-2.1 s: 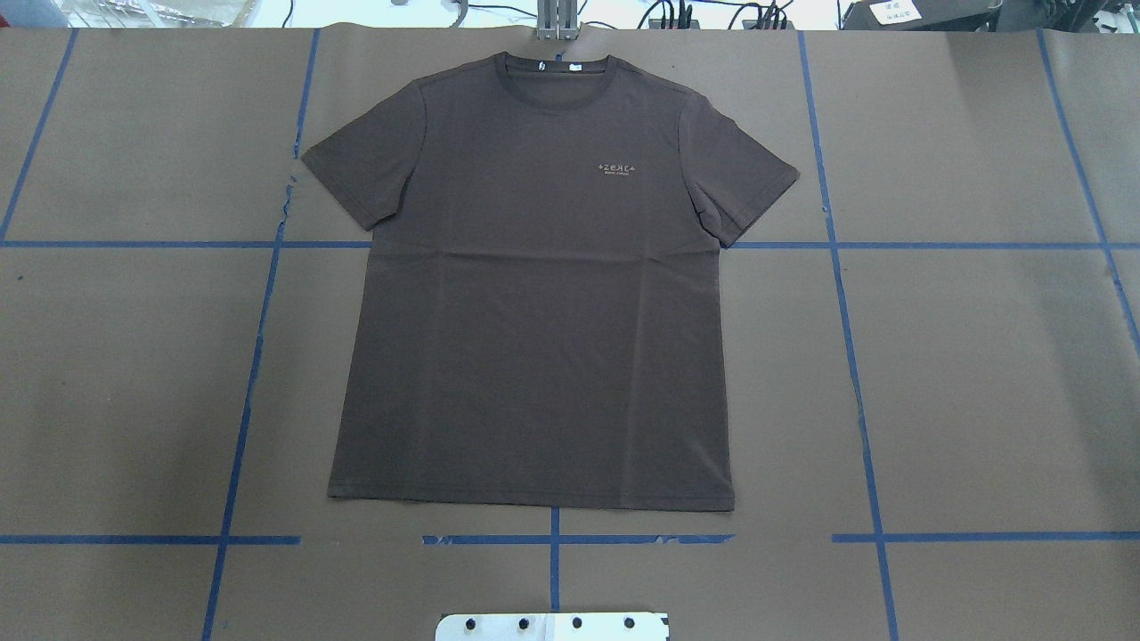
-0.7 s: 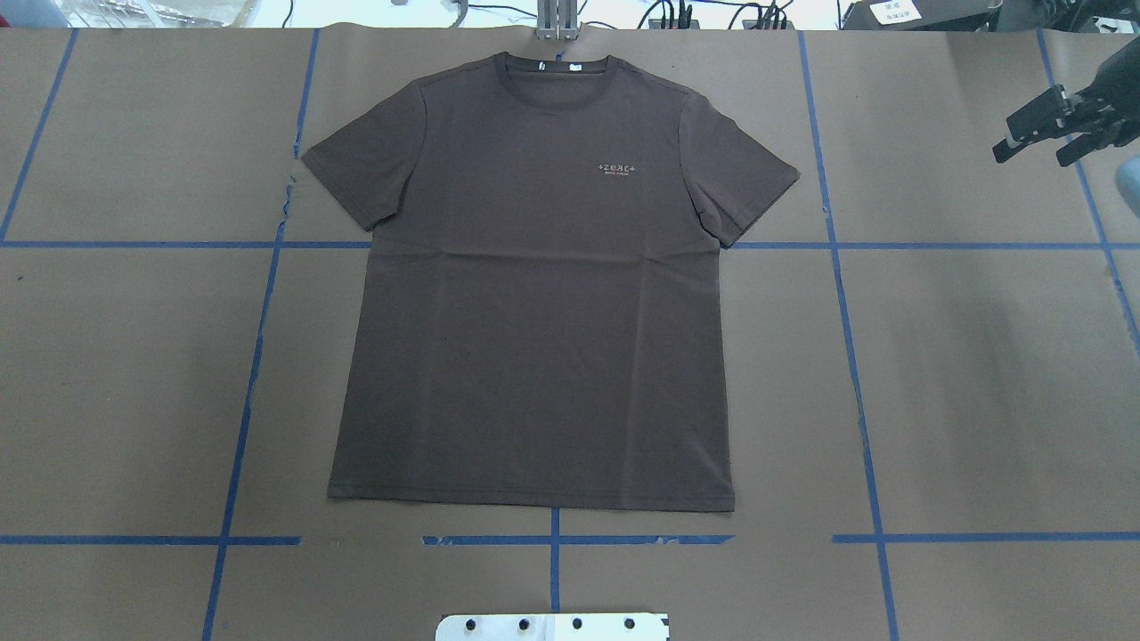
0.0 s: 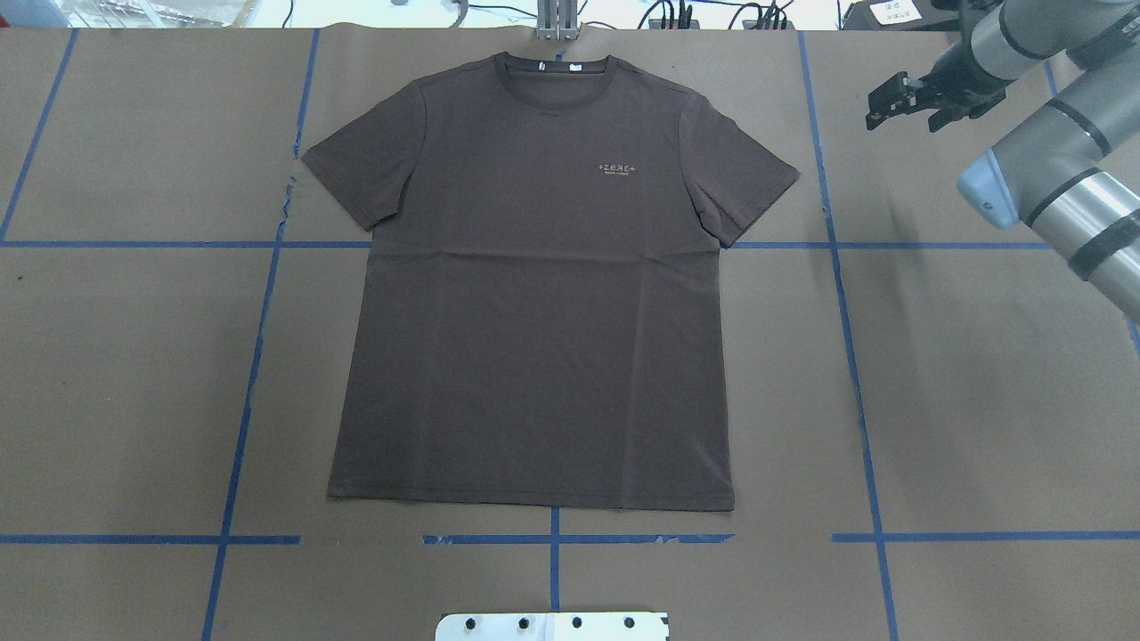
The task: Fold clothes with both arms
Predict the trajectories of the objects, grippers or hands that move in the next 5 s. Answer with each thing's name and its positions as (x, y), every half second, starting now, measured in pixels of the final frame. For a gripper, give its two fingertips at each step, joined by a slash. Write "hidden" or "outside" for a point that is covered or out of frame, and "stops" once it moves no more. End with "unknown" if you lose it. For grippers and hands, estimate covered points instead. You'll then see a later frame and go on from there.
robot's left gripper: outside outside outside outside outside outside outside outside outside (54, 90)/(120, 95) (225, 85)/(286, 82)
robot's right gripper: (871, 126)/(928, 127) (821, 153)/(878, 157) (765, 167)/(821, 171) (768, 177)/(820, 181) (772, 177)/(809, 180) (776, 170)/(777, 170) (703, 120)/(704, 120) (636, 127)/(637, 127) (613, 130)/(650, 132) (634, 102)/(697, 116) (739, 109)/(809, 122)

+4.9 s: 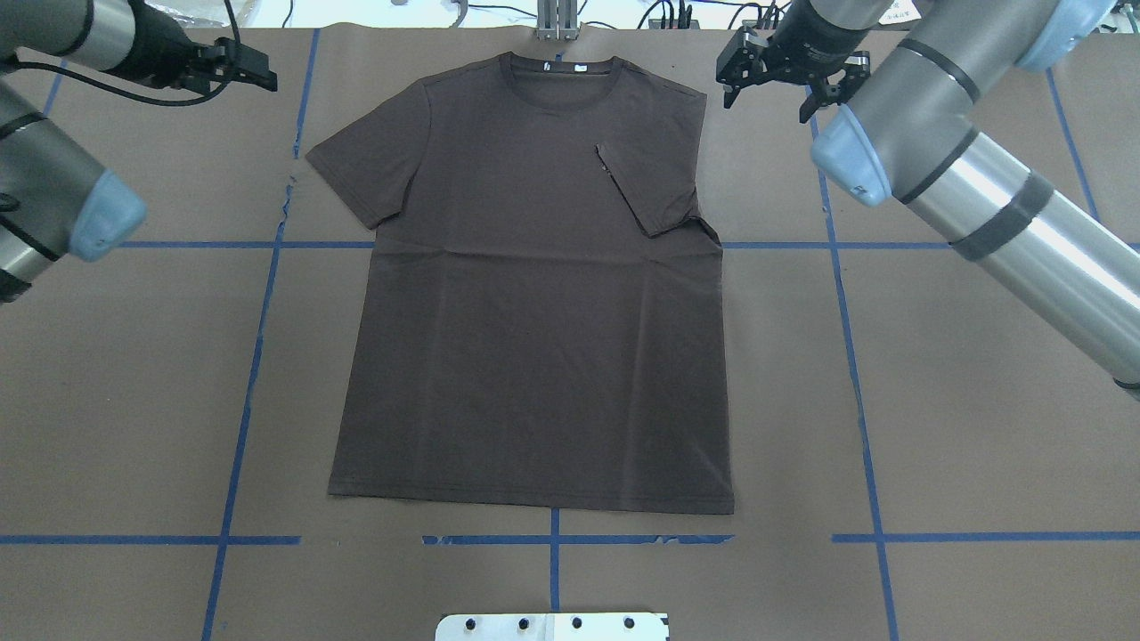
robot's left gripper: (211, 88)/(273, 85) (267, 78)/(325, 75) (290, 114)/(346, 110) (291, 130)/(345, 126) (297, 143)/(351, 140) (295, 146)/(347, 144) (300, 147)/(345, 145) (311, 147)/(337, 145) (310, 146)/(337, 145) (304, 145)/(341, 144) (291, 148)/(342, 146)
robot's right gripper: (726, 105)/(795, 118) (771, 133)/(842, 145) (768, 135)/(838, 148) stops

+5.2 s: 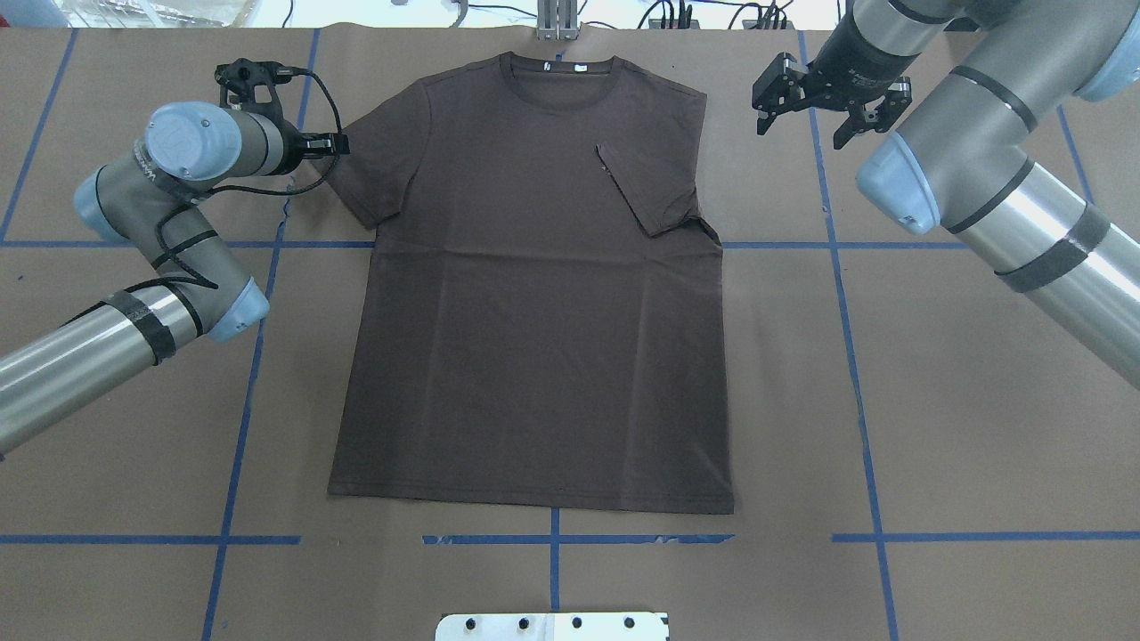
robot's left gripper: (289, 150)/(340, 148) (294, 150)/(342, 147) (307, 147)/(337, 146) (313, 149)/(337, 148) (319, 153)/(339, 152) (336, 152)/(337, 152) (374, 129)/(375, 129) (477, 143)/(478, 143) (495, 146)/(505, 143) (474, 157)/(526, 144) (409, 190)/(471, 189)
robot's right gripper: (761, 132)/(831, 144) (761, 129)/(831, 142) (758, 124)/(828, 137) (758, 124)/(828, 137) (758, 125)/(828, 138) (758, 124)/(829, 137) (758, 124)/(828, 137) (759, 124)/(829, 137) (759, 123)/(829, 137) (756, 129)/(826, 143) (754, 226)/(826, 242)

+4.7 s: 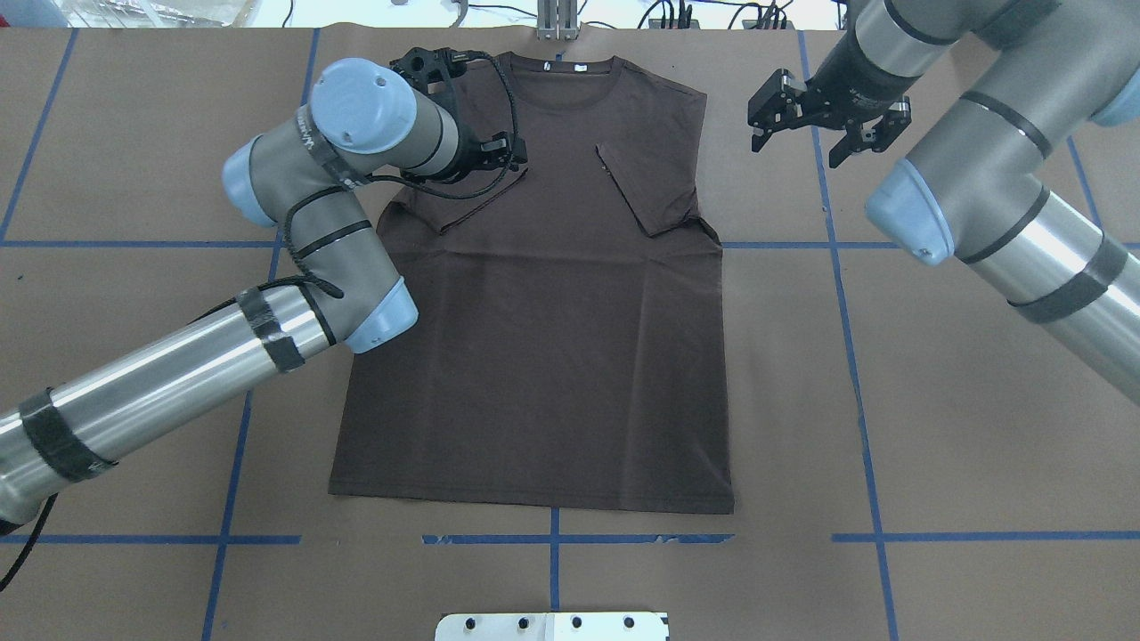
robot's left gripper: (454, 174)/(514, 164) (388, 197)/(451, 197) (354, 214)/(419, 215) (353, 216)/(417, 216) (353, 215)/(417, 215) (352, 216)/(416, 216) (353, 217)/(417, 216) (346, 226)/(410, 219) (311, 338)/(374, 314) (325, 446)/(387, 414) (322, 474)/(384, 441)
robot's right gripper: (756, 150)/(826, 164) (753, 268)/(826, 284) (723, 413)/(792, 429) (701, 482)/(768, 497) (698, 491)/(762, 505) (708, 493)/(741, 501) (721, 496)/(724, 497) (718, 493)/(720, 493) (709, 486)/(711, 487) (705, 477)/(707, 477) (704, 471)/(705, 472)

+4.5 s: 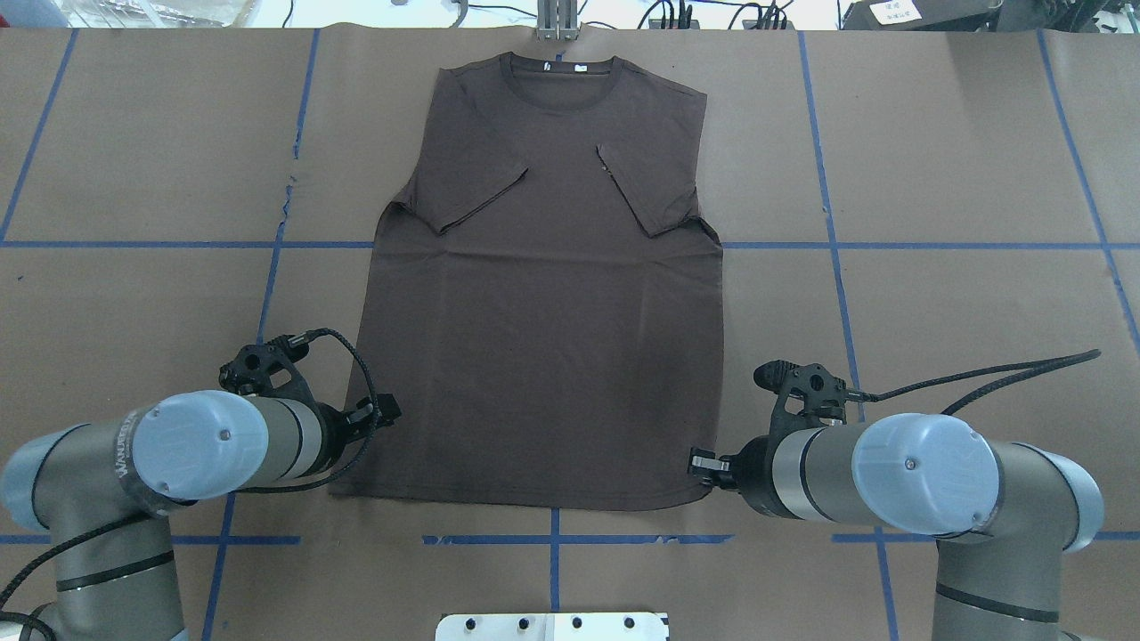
dark brown T-shirt: (545, 292) (545, 292) (545, 292) (545, 292) (545, 292) (545, 292) (547, 297) (548, 315) (549, 333) (550, 352) (555, 323)
robot's left gripper: (325, 449)/(387, 416) (321, 474)/(383, 441) (312, 478)/(375, 445) (316, 482)/(374, 451) (337, 479)/(364, 465) (351, 475)/(356, 472) (358, 482)/(360, 481) (377, 597)/(379, 596) outside (346, 518)/(348, 518) (326, 387)/(328, 386)
robot's right gripper: (705, 477)/(706, 477) (704, 471)/(705, 472) (705, 466)/(707, 467) (707, 460)/(709, 460) (707, 459)/(709, 460) (707, 460)/(709, 460) (710, 465)/(712, 466) (757, 541)/(759, 541) (774, 561)/(776, 562) (766, 404)/(768, 404) (768, 279)/(769, 279)

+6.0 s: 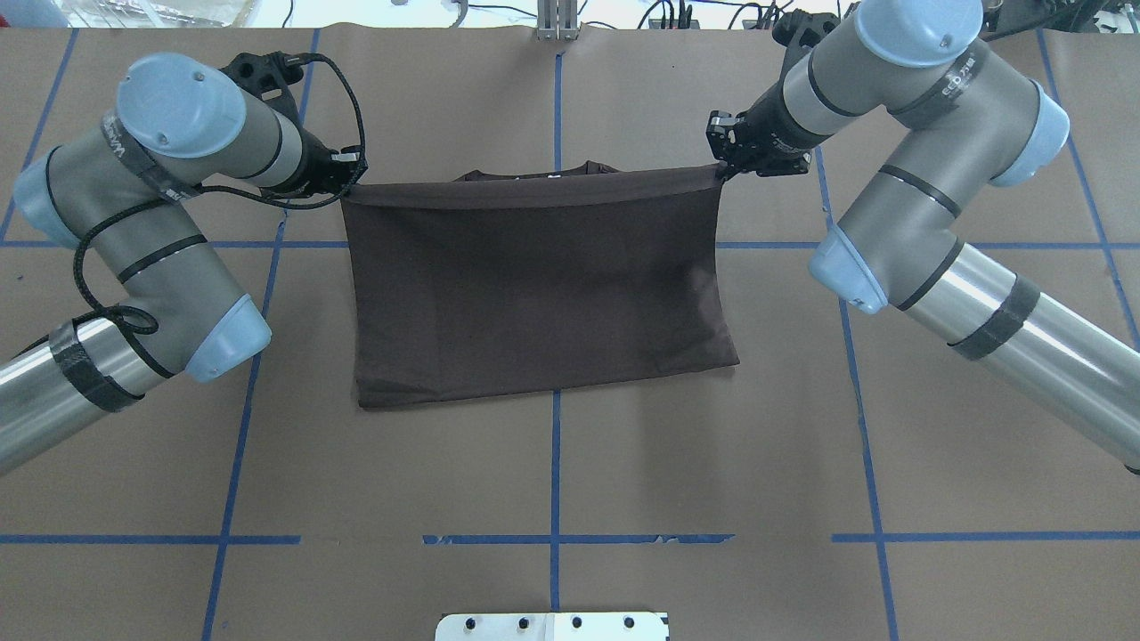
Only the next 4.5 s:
robot's left gripper: (342, 189)/(344, 189) (347, 186)/(349, 185) (361, 185)/(364, 184) (345, 192)/(385, 180) (335, 191)/(397, 173) (340, 187)/(403, 167) stops
robot's right gripper: (721, 174)/(723, 175) (708, 150)/(710, 151) (699, 143)/(701, 143) (683, 151)/(706, 159) (669, 184)/(728, 206) (696, 282)/(751, 299) (687, 323)/(731, 333) (694, 327)/(737, 337) (698, 329)/(738, 339) (715, 336)/(720, 338)

